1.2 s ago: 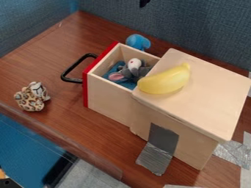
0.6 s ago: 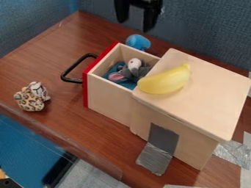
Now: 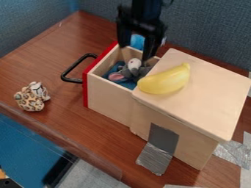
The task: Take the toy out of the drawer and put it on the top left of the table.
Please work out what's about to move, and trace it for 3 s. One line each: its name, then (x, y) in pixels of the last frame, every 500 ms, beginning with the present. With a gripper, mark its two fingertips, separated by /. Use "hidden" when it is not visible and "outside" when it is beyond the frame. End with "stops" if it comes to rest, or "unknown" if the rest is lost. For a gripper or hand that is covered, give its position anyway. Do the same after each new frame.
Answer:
gray plush mouse: (131, 72) (130, 72) (132, 61) (130, 28) (104, 6) (92, 15) (80, 24)
black robot gripper: (123, 47)/(146, 60) (118, 64)/(137, 77) (124, 55)/(136, 63) (131, 29)/(139, 35) outside outside (72, 17)/(85, 21)

